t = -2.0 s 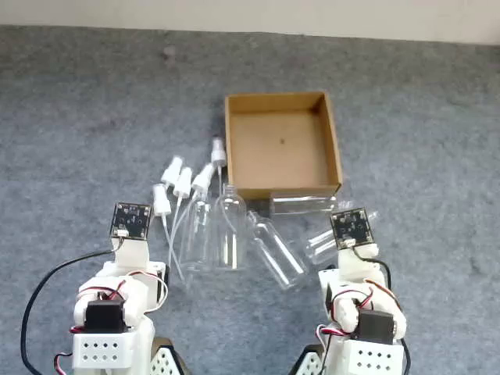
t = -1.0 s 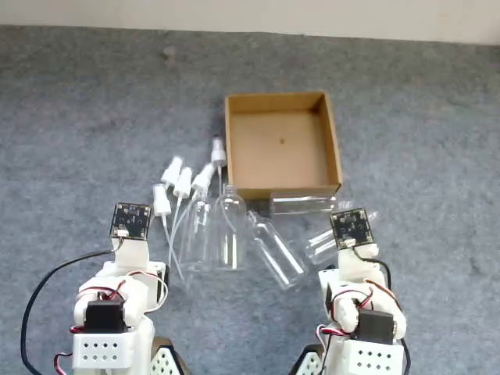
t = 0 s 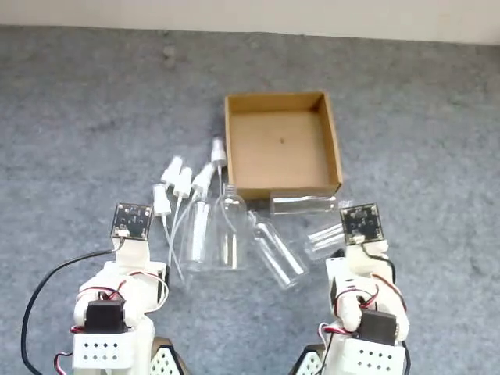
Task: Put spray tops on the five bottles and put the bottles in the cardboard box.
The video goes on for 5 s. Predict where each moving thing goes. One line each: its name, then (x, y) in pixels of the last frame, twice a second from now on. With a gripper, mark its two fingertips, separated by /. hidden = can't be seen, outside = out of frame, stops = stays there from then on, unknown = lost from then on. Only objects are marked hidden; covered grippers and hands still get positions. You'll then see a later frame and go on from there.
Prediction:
clear plastic bottle: (339, 235) (339, 235) (346, 231) (355, 227) (356, 227) (359, 233) (364, 243) hidden hidden hidden hidden
left gripper: (134, 247)/(144, 248) (134, 247)/(144, 248) (134, 247)/(144, 248) (134, 247)/(144, 248) (134, 247)/(144, 248) (134, 247)/(144, 248) (134, 247)/(144, 248) (133, 247)/(142, 248) (123, 247)/(133, 250) (102, 232)/(117, 235) (99, 209)/(119, 211)
right gripper: (339, 250)/(355, 247) (343, 226)/(363, 225) (350, 231)/(370, 232) (357, 243)/(378, 248) (374, 229)/(396, 246) (358, 211)/(382, 237) (373, 227)/(396, 251) (387, 231)/(416, 240) (382, 221)/(414, 218) (380, 227)/(413, 223) (380, 226)/(414, 225)

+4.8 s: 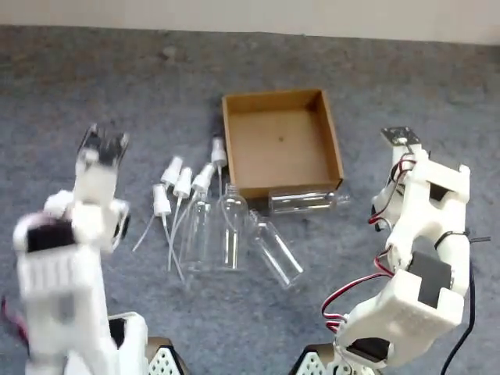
clear plastic bottle: hidden hidden hidden hidden hidden hidden hidden (214, 217) (222, 212) stops
white spray top with tube: (166, 221) (159, 223) (151, 225) (143, 227) (139, 195) (131, 172) (122, 148) (121, 134) (140, 139) (140, 143) (137, 156)
left gripper: (94, 211)/(114, 213) (108, 207)/(127, 208) (122, 203)/(140, 204) (137, 199)/(153, 200) (129, 165)/(146, 166) (109, 149)/(129, 145) (89, 132)/(113, 124) (80, 122)/(105, 112) (101, 126)/(127, 117) (102, 130)/(128, 122) (123, 140)/(145, 135)
right gripper: (380, 226)/(413, 224) (381, 227)/(414, 227) (382, 229)/(415, 229) (383, 230)/(416, 232) (381, 179)/(416, 177) (318, 200)/(351, 189) (254, 220)/(285, 201) (203, 237)/(233, 211) (208, 229)/(238, 204) stops

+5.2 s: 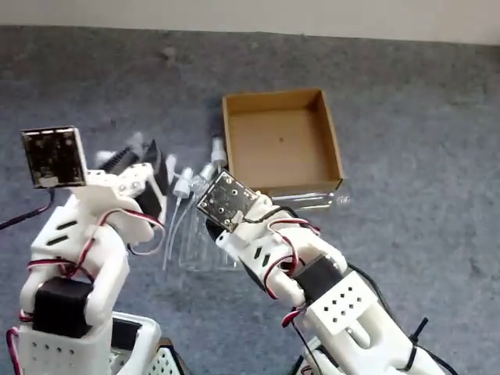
white spray top with tube: (136, 162) (141, 162) (141, 163) (159, 146) (155, 154) (152, 162) (148, 170) (165, 176) (183, 181) (198, 183) (198, 181)
left gripper: (134, 144)/(154, 141) (47, 135)/(77, 127) (52, 147)/(71, 139) (121, 143)/(137, 134) (124, 144)/(142, 134) (127, 145)/(146, 134) (130, 145)/(150, 134) (150, 155)/(169, 146) (171, 160)/(193, 153) (177, 159)/(205, 153) (137, 157)/(170, 152)

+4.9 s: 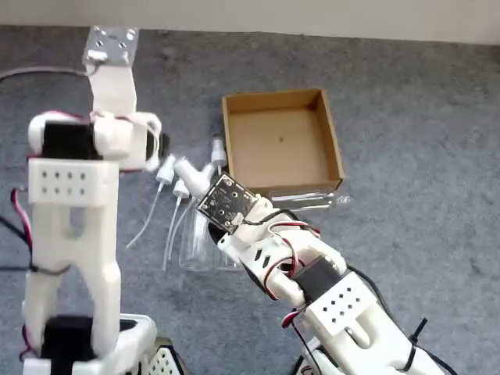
clear plastic bottle: (225, 213) (226, 212) (225, 213) (224, 215) (225, 214) (225, 213) (225, 213) (226, 213) (232, 211) (264, 165) (274, 145)
white spray top with tube: (197, 182) (202, 177) (193, 183) (195, 191) (196, 186) (197, 181) (194, 183) (197, 185) (205, 183) (252, 126) (269, 106)
left gripper: (133, 148)/(165, 142) (155, 191)/(189, 193) (129, 141)/(158, 148) (164, 170)/(192, 175) (161, 173)/(190, 181) (158, 177)/(187, 186) (119, 151)/(150, 161) (143, 155)/(167, 163) (157, 156)/(180, 165) (172, 176)/(204, 187) (177, 180)/(210, 190)
right gripper: (211, 229)/(241, 205) (212, 228)/(242, 204) (211, 229)/(241, 205) (210, 231)/(241, 207) (211, 230)/(241, 206) (211, 229)/(241, 205) (211, 229)/(241, 205) (212, 230)/(242, 205) (216, 225)/(248, 203) (243, 167)/(284, 157) (252, 146)/(294, 139)

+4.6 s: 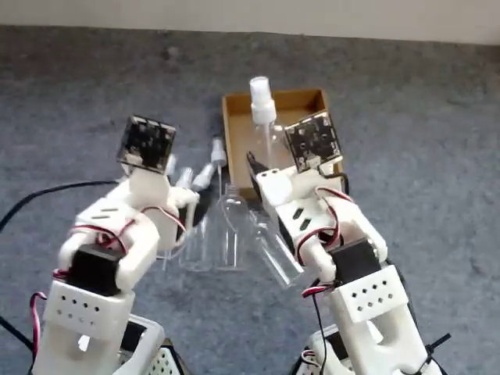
clear plastic bottle: (272, 153) (274, 143) (277, 133) (280, 123) (289, 117) (286, 111) (277, 107) (257, 100) (250, 99) (246, 101) hidden
white spray top with tube: (264, 112) (270, 105) (276, 98) (281, 91) (291, 88) (288, 82) (278, 79) (257, 72) (249, 71) (245, 76) hidden
left gripper: (176, 181)/(209, 192) (177, 179)/(210, 189) (178, 177)/(211, 186) (180, 175)/(212, 183) stops
right gripper: (249, 153)/(292, 145) (253, 145)/(294, 138) (257, 136)/(296, 130) (261, 127)/(298, 122) (272, 121)/(306, 116) (269, 115)/(303, 110) (261, 112)/(293, 107) (244, 107)/(273, 100) (237, 106)/(266, 99) (230, 101)/(262, 97) (226, 100)/(263, 97)

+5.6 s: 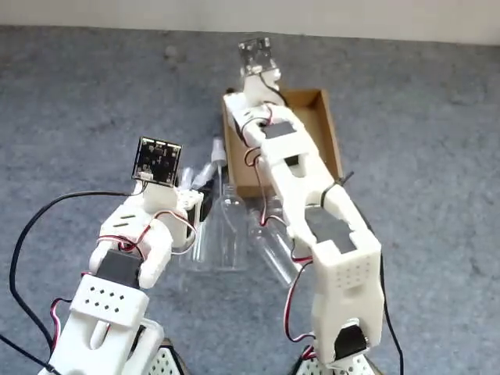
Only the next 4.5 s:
left gripper: (180, 174)/(212, 181) (180, 174)/(212, 181) (180, 174)/(212, 181) (176, 176)/(208, 183) (153, 188)/(185, 194) (125, 216)/(158, 218) stops
right gripper: (229, 90)/(266, 88) (240, 66)/(281, 63) (279, 81)/(322, 76) (323, 125)/(367, 121) (346, 174)/(386, 167) (326, 225)/(360, 201) (279, 227)/(314, 206) (277, 217)/(314, 206) (280, 207)/(317, 207) (291, 195)/(325, 212)

